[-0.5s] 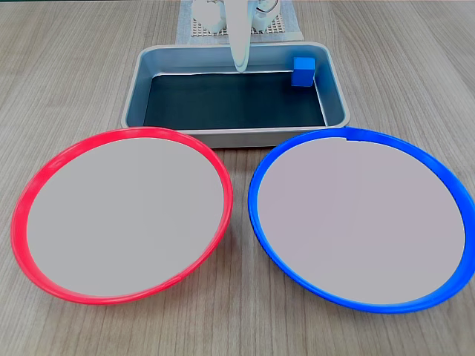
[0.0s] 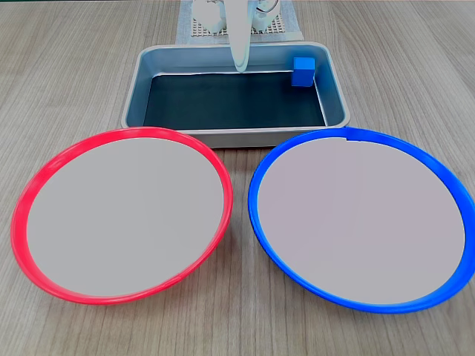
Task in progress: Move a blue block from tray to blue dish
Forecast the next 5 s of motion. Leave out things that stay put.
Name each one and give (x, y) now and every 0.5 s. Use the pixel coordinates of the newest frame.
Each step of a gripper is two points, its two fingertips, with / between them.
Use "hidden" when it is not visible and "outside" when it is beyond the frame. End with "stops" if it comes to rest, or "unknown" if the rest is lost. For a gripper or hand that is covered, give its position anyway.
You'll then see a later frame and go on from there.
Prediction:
blue block: (303, 72) (303, 72) (303, 72) (303, 72) (303, 72) (305, 76) (311, 77) (334, 95) (379, 139) (385, 204) (369, 238)
white robot gripper: (240, 66)/(241, 71) (248, 65)/(254, 62) (256, 64)/(267, 53) (264, 62)/(281, 44) (298, 67)/(304, 48) (298, 87)/(305, 62) (300, 89)/(312, 68) (320, 105)/(340, 89) (360, 150)/(397, 138) (373, 193)/(440, 183) (368, 194)/(474, 179)

